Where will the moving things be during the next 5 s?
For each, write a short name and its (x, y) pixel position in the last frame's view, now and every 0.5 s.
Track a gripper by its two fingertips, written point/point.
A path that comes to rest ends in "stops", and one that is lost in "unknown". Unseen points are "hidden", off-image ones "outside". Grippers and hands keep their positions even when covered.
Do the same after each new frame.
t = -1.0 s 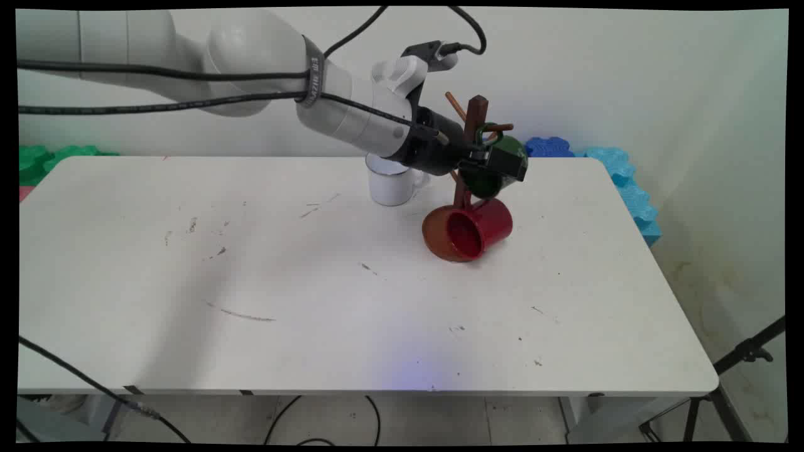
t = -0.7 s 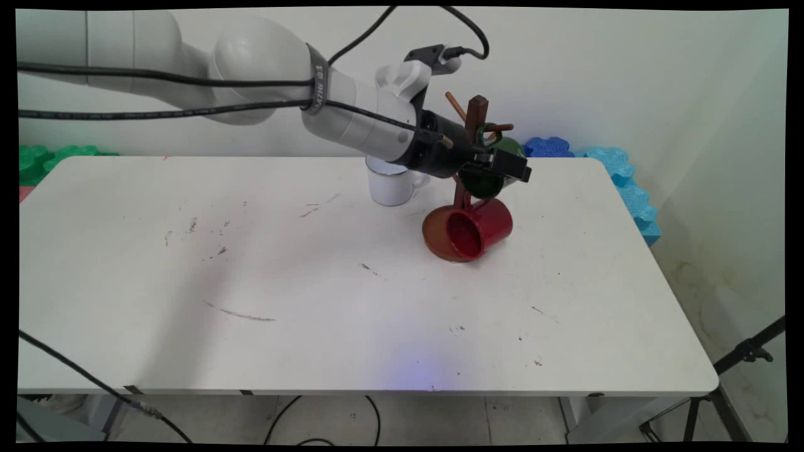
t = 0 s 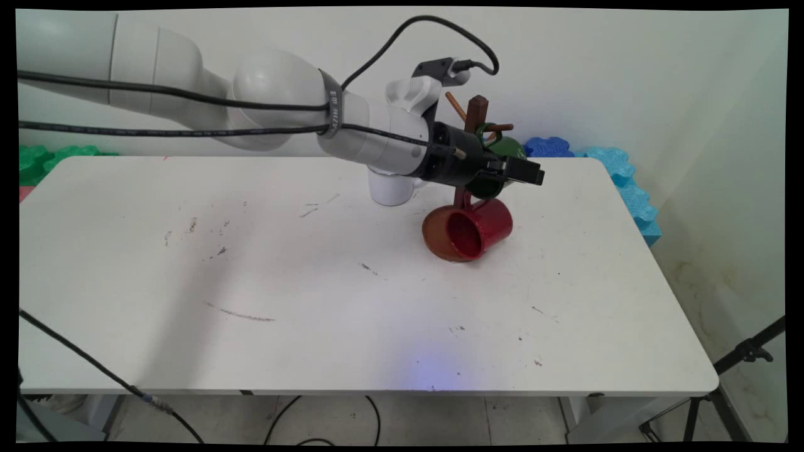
green mug: (492, 163) (496, 164) (510, 158) (515, 149) (518, 140) (518, 132) (463, 139) (402, 148) (346, 167) (317, 184) (327, 195)
robot gripper: (541, 177)/(496, 176) (535, 175)/(509, 173) (528, 166)/(519, 166) (537, 151)/(527, 152) (543, 140)/(532, 141) (543, 133)/(532, 134) (478, 151)/(473, 145) (401, 168)/(402, 159) (337, 186)/(341, 176) (305, 202)/(310, 192) (318, 213)/(322, 205)

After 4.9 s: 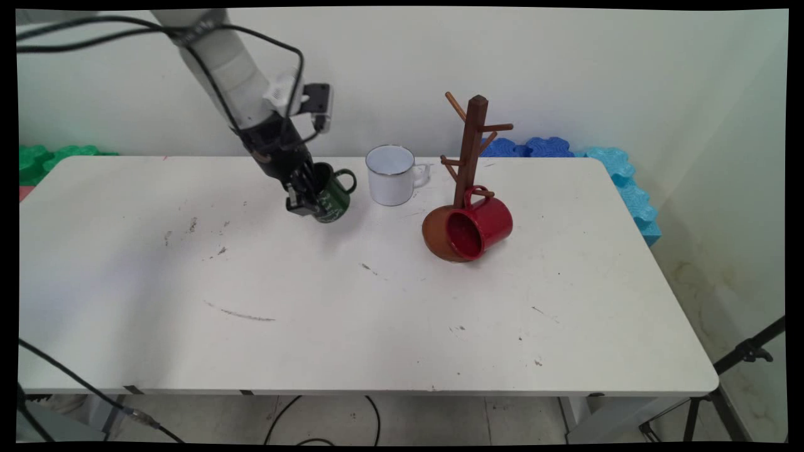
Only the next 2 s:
green mug: (325, 193) (337, 202) (347, 208) (351, 212) (354, 215)
robot gripper: (317, 212)/(320, 203) (331, 221)/(334, 212) (342, 227)/(344, 218) (344, 232)/(350, 220) (345, 235)/(353, 221)

